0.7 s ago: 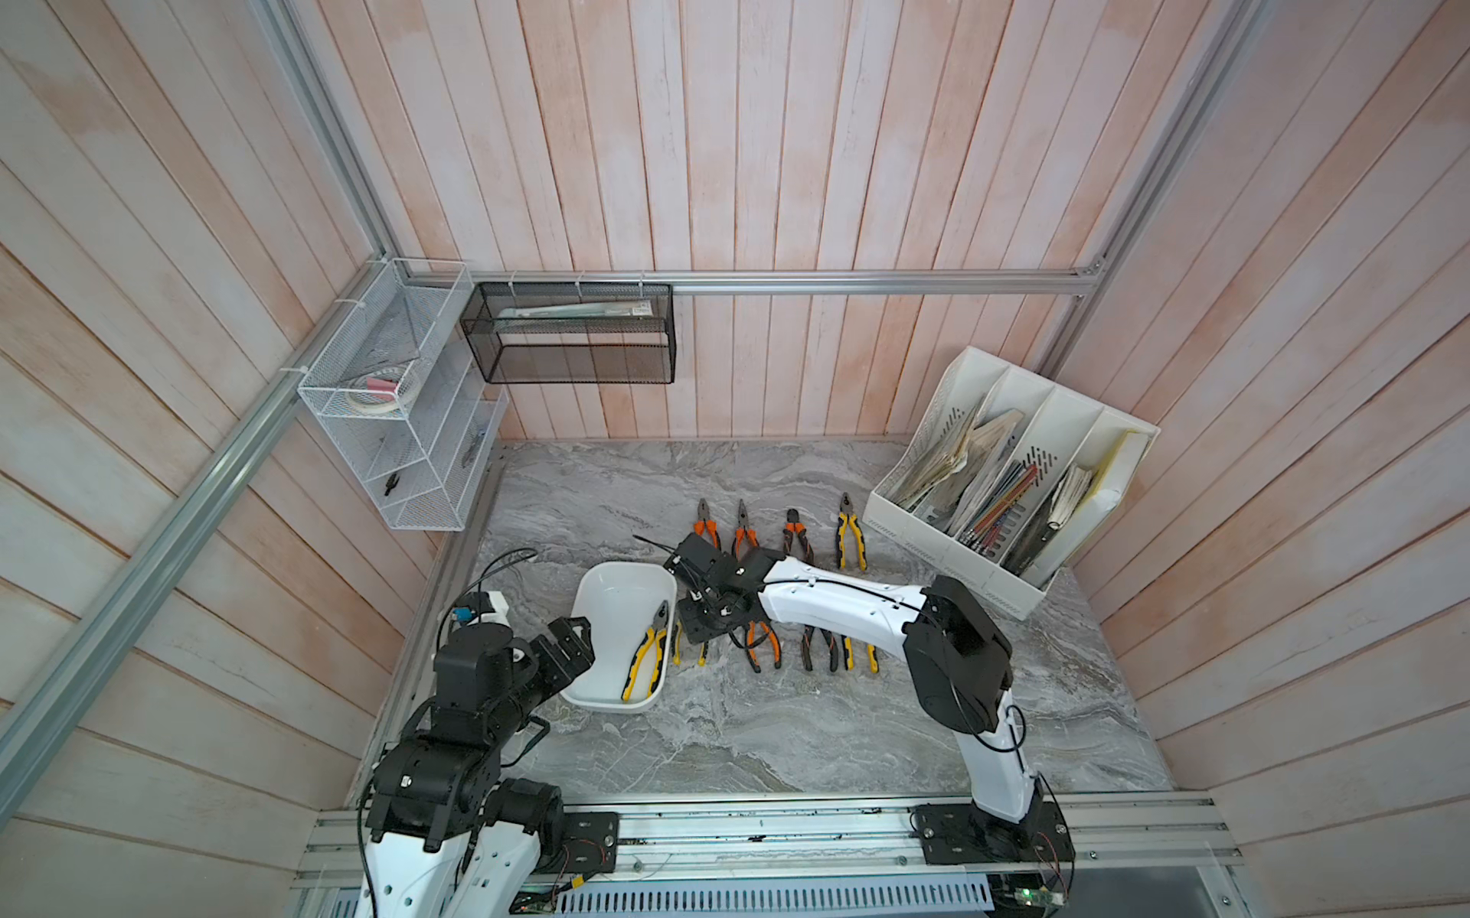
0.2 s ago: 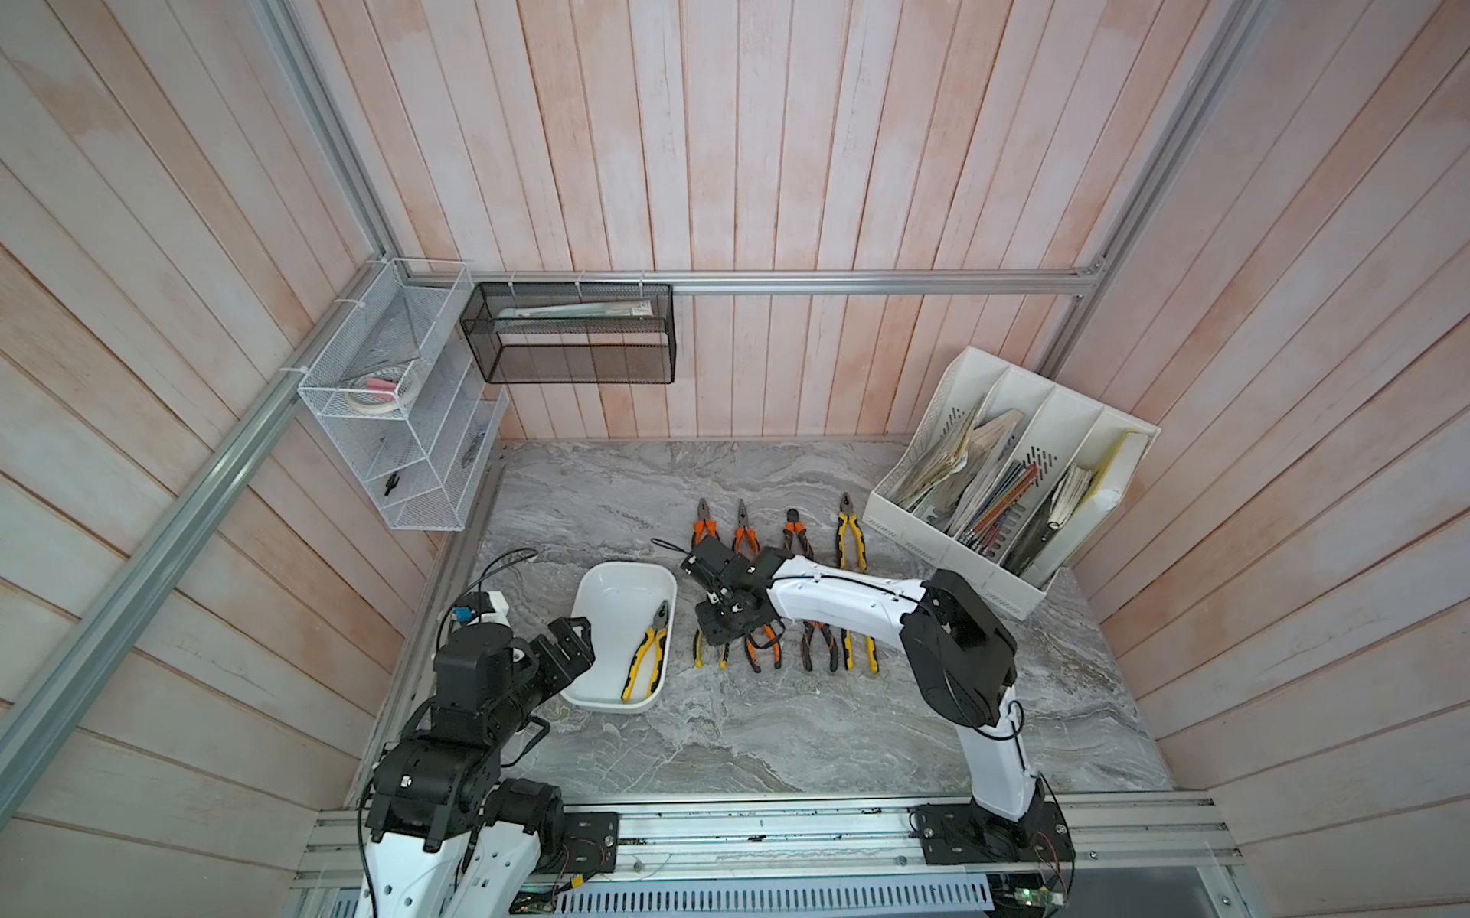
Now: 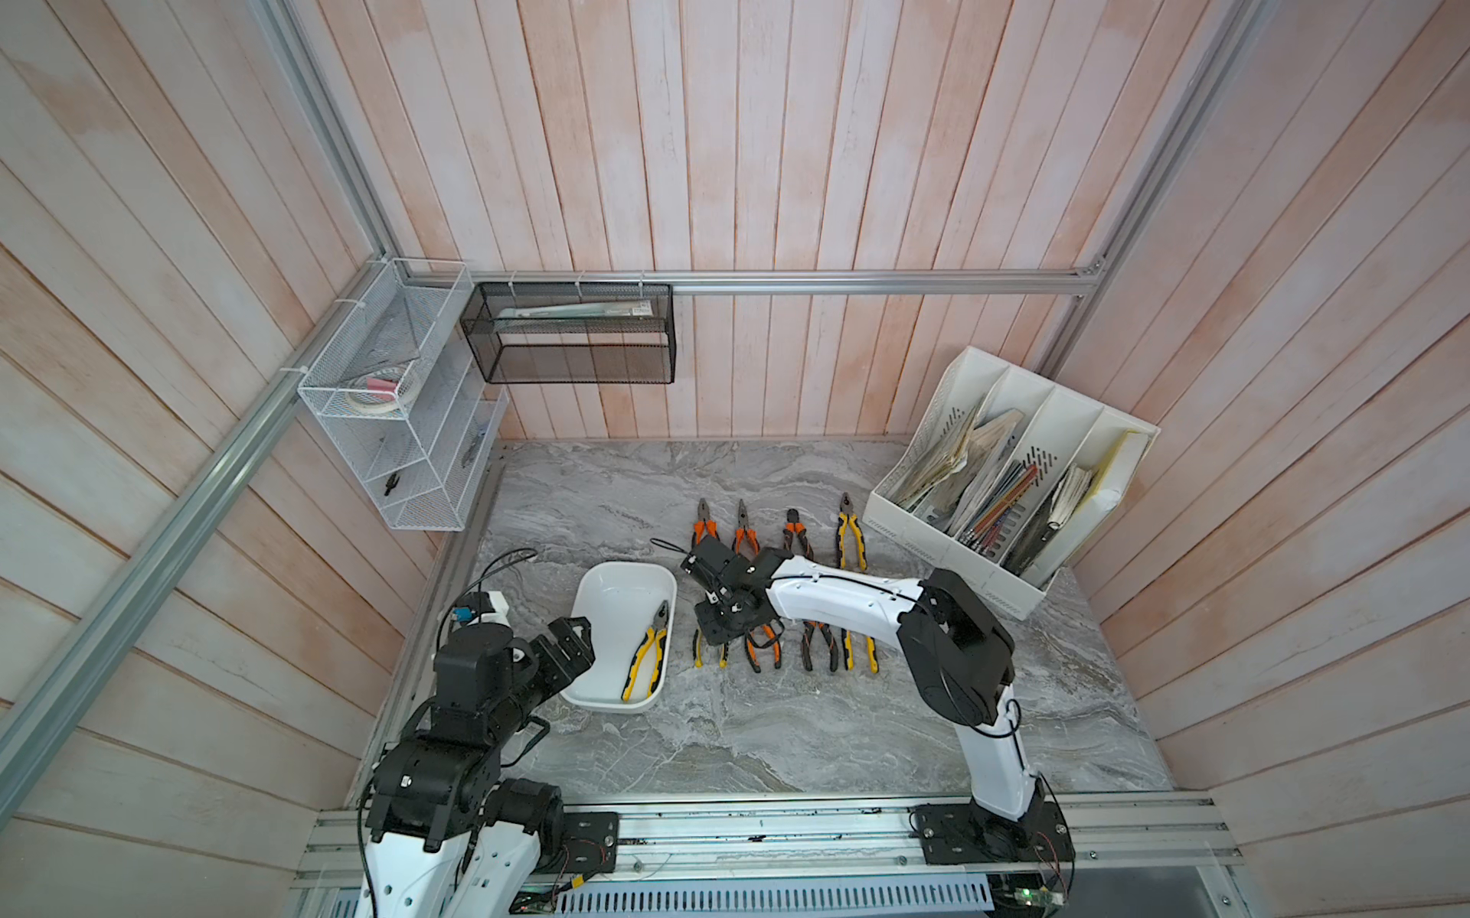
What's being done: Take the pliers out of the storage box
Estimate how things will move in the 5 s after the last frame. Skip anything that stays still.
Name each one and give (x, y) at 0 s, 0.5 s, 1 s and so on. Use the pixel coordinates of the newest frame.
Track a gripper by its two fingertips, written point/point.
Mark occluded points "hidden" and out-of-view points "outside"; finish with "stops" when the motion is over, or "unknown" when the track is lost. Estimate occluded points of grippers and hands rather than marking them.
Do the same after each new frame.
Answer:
yellow-handled combination pliers: (648, 652) (648, 652) (648, 652) (648, 652) (648, 652) (644, 652) (641, 652) (639, 640) (652, 610) (730, 612) (847, 667)
robot's right gripper: (715, 629)/(722, 626) (718, 629)/(732, 623) (696, 599)/(721, 592) (626, 620)/(653, 620) (609, 653)/(634, 655) (614, 663)/(643, 666) (615, 666)/(637, 670) (627, 658)/(633, 659) (631, 621)/(638, 621) (693, 608)/(700, 606) (832, 672)/(838, 671)

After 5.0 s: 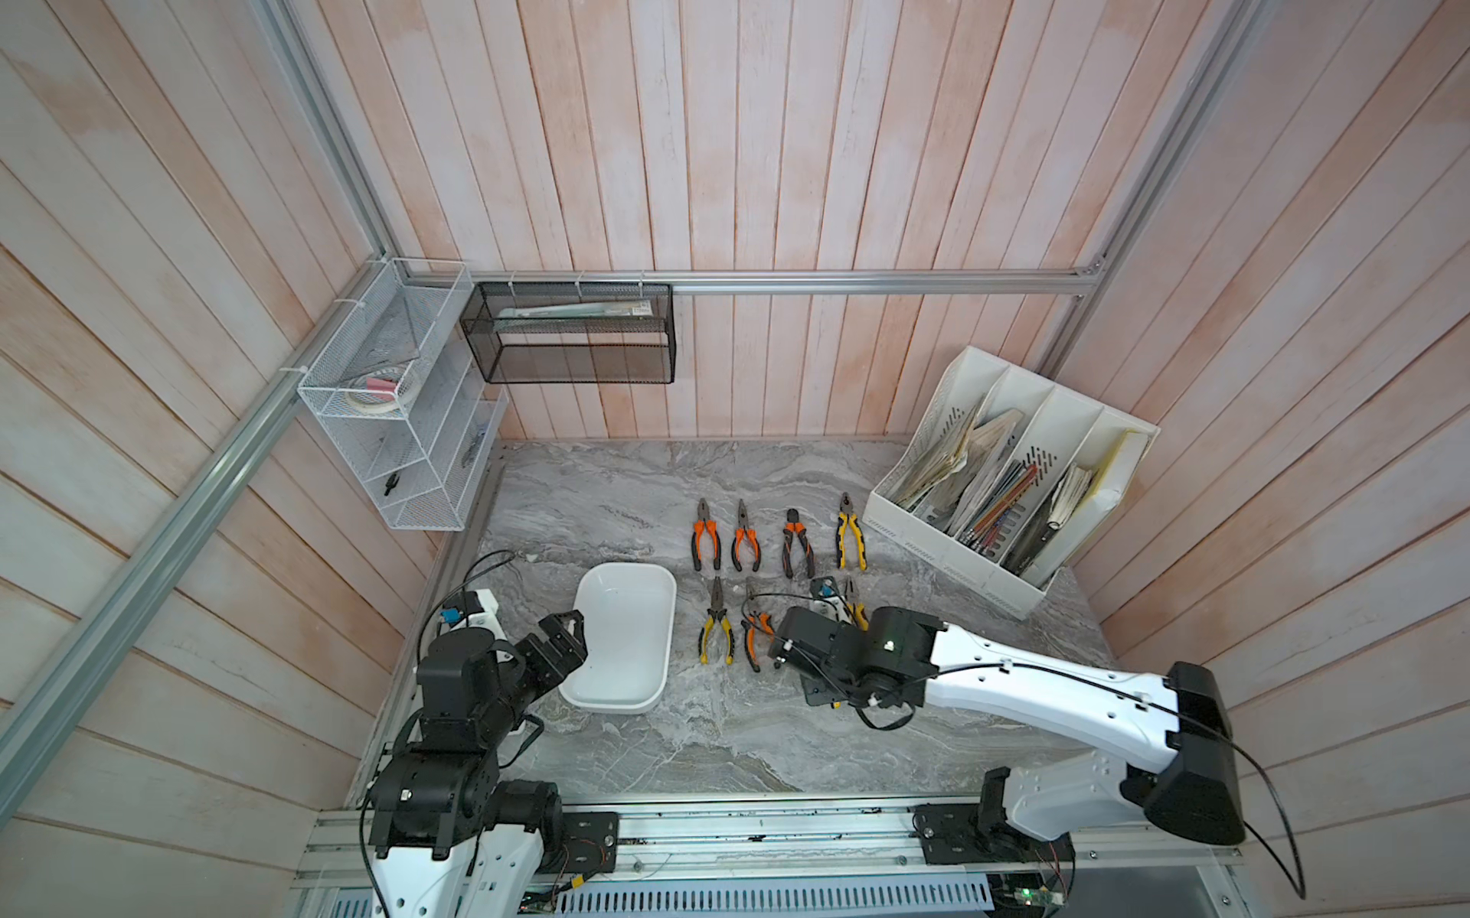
yellow-handled combination pliers: (845, 663) (869, 716) (889, 697) (921, 642) (923, 630) (913, 638) stops
robot's left gripper: (530, 650)/(580, 616) (535, 650)/(584, 616) (536, 651)/(585, 617) (537, 651)/(586, 617) (537, 651)/(587, 617) (537, 651)/(586, 617) (537, 651)/(586, 617) (546, 637)/(594, 603) (520, 579)/(574, 554) (489, 584)/(541, 553) (488, 563)/(543, 538)
robot's right gripper: (824, 668)/(831, 667) (866, 729)/(873, 729) (865, 721)/(871, 723) (901, 630)/(907, 631) (900, 640)/(906, 640) (893, 642)/(908, 643) (887, 606)/(932, 611) (897, 554)/(937, 559) (936, 550)/(998, 556) (937, 573)/(996, 580) (943, 572)/(1002, 581)

